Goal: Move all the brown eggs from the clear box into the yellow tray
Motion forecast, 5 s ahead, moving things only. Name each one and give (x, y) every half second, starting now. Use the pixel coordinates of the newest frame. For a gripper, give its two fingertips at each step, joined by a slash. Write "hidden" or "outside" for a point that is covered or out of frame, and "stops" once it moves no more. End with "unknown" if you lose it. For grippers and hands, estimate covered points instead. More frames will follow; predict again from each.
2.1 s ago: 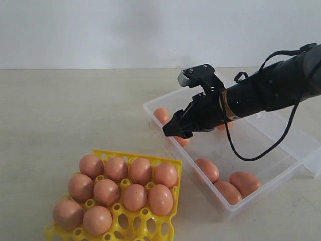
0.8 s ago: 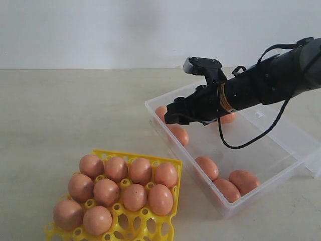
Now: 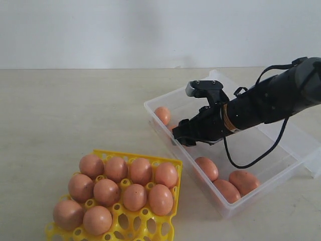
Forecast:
brown egg: (179, 134) (180, 133) (180, 128) (182, 119) (182, 119) (190, 117) hidden hidden (224, 43) hidden hidden
brown egg: hidden hidden hidden (223, 122) (223, 123) (217, 126) (216, 127) (208, 124) (195, 117) (186, 113) (181, 110)
clear plastic box: (232, 144) (232, 144) (233, 140) (234, 137) stops
robot's right gripper: (174, 144)/(193, 140) (178, 153)/(190, 137) (178, 144)/(188, 126) (180, 131)/(191, 113) (177, 124)/(189, 107) (179, 125)/(194, 113) (184, 115)/(200, 107) (187, 68)/(208, 66) (216, 42)/(232, 16) outside (129, 67)/(148, 47)

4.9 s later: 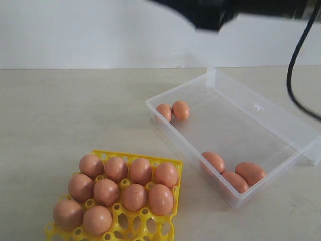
brown egg: hidden (119, 183) (124, 217) (127, 223) (127, 223) (124, 219) (126, 223) (125, 228) stops
robot's right gripper: outside (98, 201)/(121, 167) (106, 237)/(124, 204) outside/(130, 214) (106, 240)/(122, 206) (109, 238)/(125, 206) (117, 240)/(132, 209) outside/(129, 214) outside/(128, 215) outside/(127, 210) (93, 212)/(117, 175)

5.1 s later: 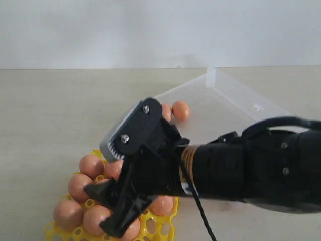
brown egg: (181, 110) (181, 110) (181, 110) (182, 110) (184, 103) (196, 74) (233, 20) hidden (131, 159) (149, 209) (155, 201)
robot's right gripper: (89, 189)/(115, 153) (271, 59)/(287, 54) (190, 102)/(207, 99) (172, 105)/(188, 104) (173, 112)/(186, 111) (183, 67)/(198, 66) (257, 6)/outside outside (117, 168)/(136, 150) (143, 233)/(162, 214) (149, 234)/(168, 216)

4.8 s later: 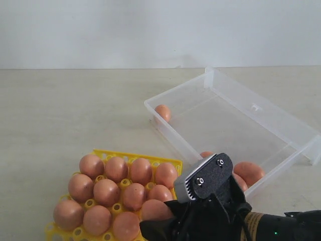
brown egg: (126, 226) (126, 226) (126, 226) (126, 226) (126, 225) (125, 224) (124, 222) stops
brown egg: (157, 214) (151, 181) (142, 158) (120, 175) (128, 192) (148, 210) (150, 216) (152, 221) (152, 224) stops
robot's right gripper: (143, 227)/(162, 209) (151, 236)/(170, 219) (127, 158)/(149, 147) (101, 175)/(123, 162) (124, 214)/(147, 197) (133, 220)/(155, 207) (137, 231)/(158, 217) (135, 233)/(160, 217) (129, 213)/(155, 196) (168, 104)/(192, 98) (208, 213)/(208, 213)

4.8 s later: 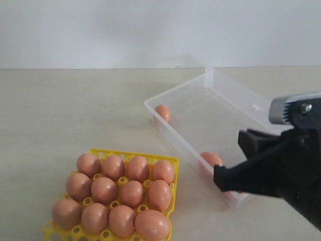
brown egg: (162, 113) (162, 113) (162, 113) (162, 113) (162, 113) (162, 113) (162, 113) (162, 113) (162, 113) (165, 107) (173, 91)
robot's right gripper: (244, 136)/(244, 136) outside (170, 224)/(170, 223) (165, 224)/(166, 223) (170, 229)/(170, 229) (174, 229)/(174, 229) (165, 233)/(166, 233) (222, 93)/(223, 92) (228, 60)/(229, 60) (159, 93)/(176, 90) (156, 106)/(175, 108)

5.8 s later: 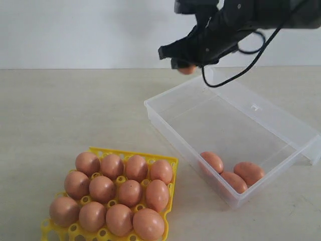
brown egg: (186, 65) hidden hidden hidden (51, 184) (50, 153) (48, 102) (46, 50) (42, 85) (35, 177) (31, 232)
robot's right gripper: (176, 62)/(193, 60) outside outside (276, 92)/(297, 88) (79, 144)/(97, 121) (110, 165)/(130, 144) outside outside outside/(29, 158) outside/(28, 216) outside/(29, 230)

